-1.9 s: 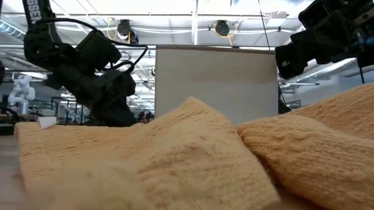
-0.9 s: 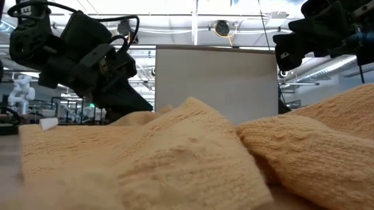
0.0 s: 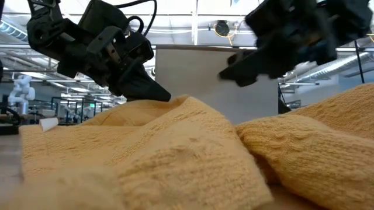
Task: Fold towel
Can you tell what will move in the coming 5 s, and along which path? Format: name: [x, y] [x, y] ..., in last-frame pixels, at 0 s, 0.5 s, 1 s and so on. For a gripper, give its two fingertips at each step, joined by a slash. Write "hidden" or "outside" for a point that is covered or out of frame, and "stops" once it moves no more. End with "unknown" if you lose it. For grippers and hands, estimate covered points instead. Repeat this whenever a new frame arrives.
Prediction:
yellow-orange towel: [207, 152] [207, 152] [208, 152] [211, 149] [215, 146] [239, 124] [268, 97] [285, 78] [293, 72] [298, 70] [298, 70]
robot's left gripper: [168, 97]/[168, 97] [165, 98]/[165, 98] [165, 98]/[165, 98] [166, 97]/[166, 97] [171, 92]/[169, 90] [187, 54]/[183, 45] [185, 61]/[180, 50] [181, 72]/[176, 64] [181, 80]/[177, 75] [193, 106]/[191, 105] [205, 104]/[204, 103]
robot's right gripper: [231, 67]/[220, 73] [191, 101]/[187, 100] [170, 115]/[168, 111] [166, 110]/[165, 108] [184, 97]/[184, 97] [216, 9]/[216, 9] outside outside outside outside outside

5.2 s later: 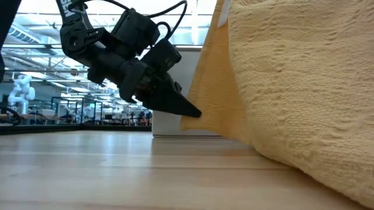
yellow-orange towel: [298, 70] [298, 55] [298, 28] [248, 58] [235, 56] [215, 59] [214, 64] [225, 72] [223, 82] [222, 102] [223, 108]
robot's left gripper: [199, 113]/[199, 113] [180, 27]/[180, 27] outside outside outside outside outside outside outside [122, 48]/[122, 48] [124, 73]/[124, 73]
robot's right gripper: outside outside outside outside outside outside outside outside outside [309, 35]/[309, 35] [297, 78]/[297, 78]

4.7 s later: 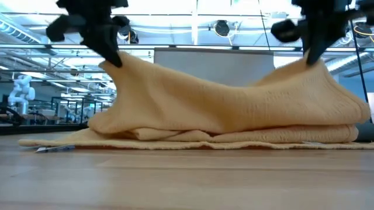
yellow-orange towel: [222, 111] [224, 107] [225, 106] [224, 114] [222, 123] [215, 126] stops
robot's left gripper: [121, 63]/[121, 63] [121, 78]/[121, 78] [119, 82]/[119, 82] [116, 91]/[116, 91] [109, 115]/[109, 115] [102, 119]/[102, 119] [89, 125]/[89, 125] [87, 144]/[87, 144] [89, 144]/[89, 144] [86, 146]/[86, 146] [85, 146]/[85, 146]
robot's right gripper: [306, 61]/[306, 61] [296, 70]/[296, 70] [303, 32]/[303, 32] [321, 71]/[321, 71] [322, 71]/[322, 71] [309, 103]/[309, 103] [339, 140]/[339, 140] [356, 129]/[355, 129] [361, 132]/[343, 131] [372, 134]/[351, 132] [371, 156]/[344, 150]

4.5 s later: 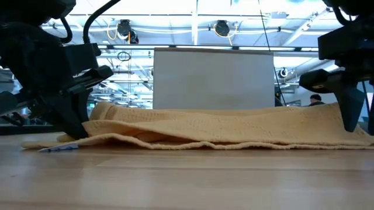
robot's left gripper: [86, 146]/[86, 146] [85, 146]/[85, 146] [86, 145]/[86, 145] [79, 128]/[62, 132] [79, 129]/[64, 134] [73, 139]/[57, 144] [80, 142]/[72, 145] [76, 139]/[71, 140] [76, 139]/[70, 141] [77, 130]/[72, 131] [67, 130]/[67, 131]
robot's right gripper: [372, 134]/[351, 132] [371, 156]/[344, 150] [340, 150]/[339, 149] [339, 149]/[339, 149] stops

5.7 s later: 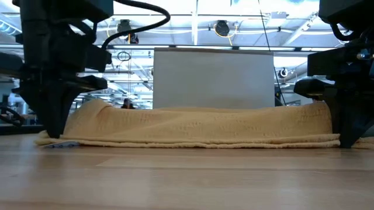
yellow-orange towel: [209, 127] [209, 127] [209, 127] [209, 127] [209, 127] [209, 127] [213, 127] [222, 118] [240, 76] [250, 58] [260, 41]
robot's left gripper: [55, 137]/[55, 137] [56, 137]/[56, 137] [53, 137]/[45, 138] [63, 136]/[44, 138] [67, 135]/[47, 139] [65, 156]/[50, 162] [75, 152]/[75, 152] [85, 104]/[85, 105] outside outside outside
robot's right gripper: [337, 149]/[337, 149] [337, 149]/[337, 149] [337, 149]/[337, 149] [337, 149]/[337, 149] [337, 149]/[337, 149] [338, 149]/[337, 149] [337, 148]/[337, 148] [331, 93]/[330, 93] outside outside outside

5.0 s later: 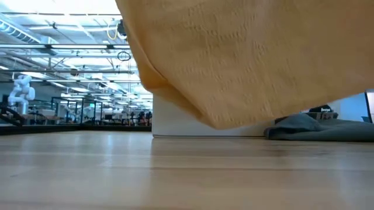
yellow-orange towel: [260, 41] [247, 42] [240, 81] [234, 140] [221, 146] [216, 149] stops
robot's left gripper: outside outside outside [82, 33]/[82, 33] [68, 92]/[62, 92] [11, 105]/outside [30, 98]/[21, 97] [35, 109]/[27, 109] [53, 111]/[46, 111] [54, 110]/[47, 110] [38, 76]/[37, 76]
robot's right gripper: outside outside outside outside outside [330, 65]/[293, 80] outside/[354, 156] outside outside outside outside

